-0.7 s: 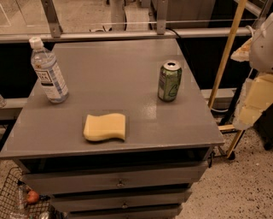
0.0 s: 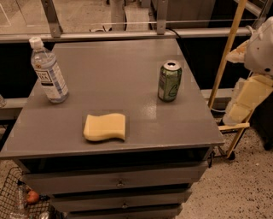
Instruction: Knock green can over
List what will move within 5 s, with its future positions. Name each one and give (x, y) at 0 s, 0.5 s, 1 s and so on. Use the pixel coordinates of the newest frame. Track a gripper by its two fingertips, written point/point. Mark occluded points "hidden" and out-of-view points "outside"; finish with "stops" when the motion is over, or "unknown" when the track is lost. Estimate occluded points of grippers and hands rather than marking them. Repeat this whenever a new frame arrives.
green can: (170, 81) (170, 81) (170, 81) (170, 81) (170, 81) (170, 81) (169, 81) (169, 79) (170, 72) (168, 70) (162, 78)
robot gripper: (227, 122)/(227, 58) (204, 109)/(213, 59) (181, 95)/(200, 60) (169, 94)/(190, 63) (160, 96)/(182, 66) (154, 97)/(175, 70) (156, 93)/(170, 74) (160, 88)/(167, 75) (164, 83)/(168, 69) (167, 83)/(166, 67) (165, 90)/(160, 74)

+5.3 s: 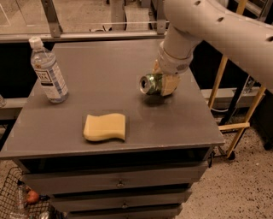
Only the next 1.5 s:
green can: (158, 84) (155, 88) (153, 89) (155, 90)
robot gripper: (164, 95)/(155, 79) (162, 96)/(151, 82) stops

